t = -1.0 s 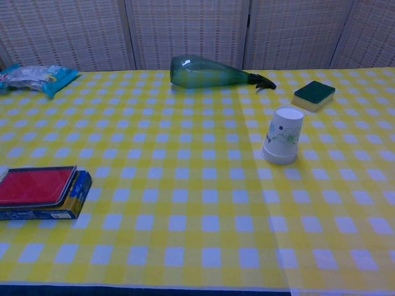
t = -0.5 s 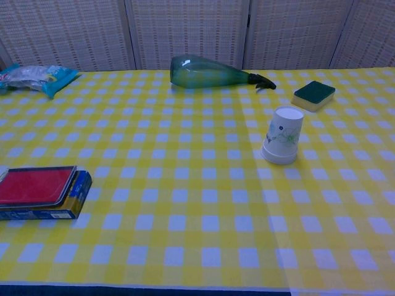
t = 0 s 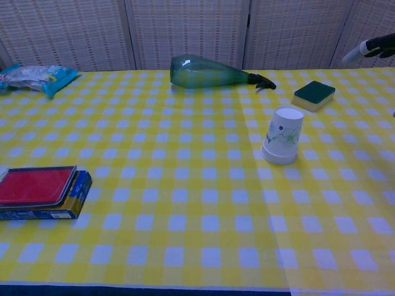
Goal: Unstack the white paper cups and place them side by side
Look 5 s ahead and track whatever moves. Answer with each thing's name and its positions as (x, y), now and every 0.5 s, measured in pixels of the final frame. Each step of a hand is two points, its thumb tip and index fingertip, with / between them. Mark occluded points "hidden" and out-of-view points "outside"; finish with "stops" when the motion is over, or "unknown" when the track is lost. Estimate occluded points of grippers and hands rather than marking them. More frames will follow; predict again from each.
white paper cup with flower print: (283, 131) (283, 131) (283, 131) (283, 131) (283, 124) (284, 107) (288, 110) (283, 74) (254, 89) (233, 134) (234, 142)
white paper cup with fern print: (281, 139) (281, 139) (281, 139) (281, 139) (281, 132) (281, 115) (282, 132) (280, 140) stops
five-fingered robot hand: (394, 115)/(344, 62) (314, 103)/(282, 70) (305, 118)/(273, 88) (296, 125)/(270, 102) (289, 115)/(271, 99) (289, 97)/(276, 85) (296, 100)/(281, 86) (293, 63)/(277, 48) (263, 77)/(247, 63) (235, 127)/(222, 112) (236, 133)/(220, 111)

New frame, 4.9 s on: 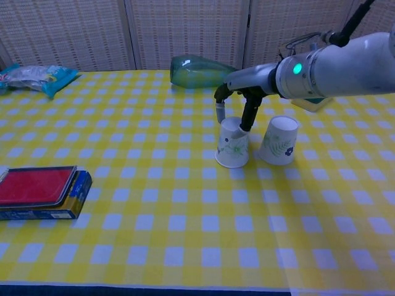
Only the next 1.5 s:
five-fingered robot hand: (233, 137)/(221, 123) (266, 119)/(234, 67) (347, 108)/(305, 30) outside

